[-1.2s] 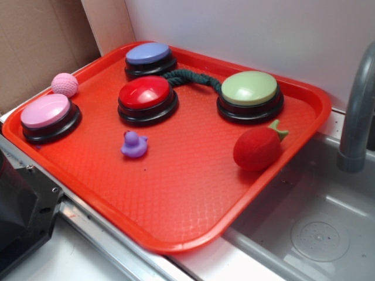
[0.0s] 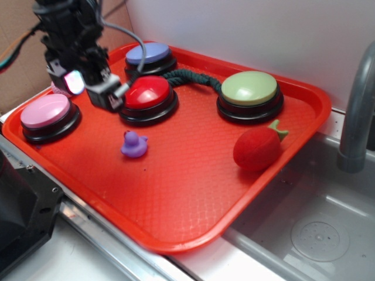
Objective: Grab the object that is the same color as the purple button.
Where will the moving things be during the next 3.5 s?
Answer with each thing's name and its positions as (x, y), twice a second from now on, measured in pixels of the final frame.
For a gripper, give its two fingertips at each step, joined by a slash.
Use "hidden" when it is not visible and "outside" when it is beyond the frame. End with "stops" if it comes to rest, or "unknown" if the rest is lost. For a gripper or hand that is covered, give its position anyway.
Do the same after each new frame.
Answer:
purple rubber duck: (134, 145) (134, 145) (134, 145) (123, 141) (73, 79) (68, 57) (62, 35) (56, 14)
robot's right gripper: (86, 98)/(117, 112) (110, 133)/(136, 151) (132, 147)/(155, 165) (132, 148)/(151, 163) (74, 81)/(96, 94) (46, 32)/(70, 40) (44, 9)/(66, 11) (61, 16)/(82, 19)

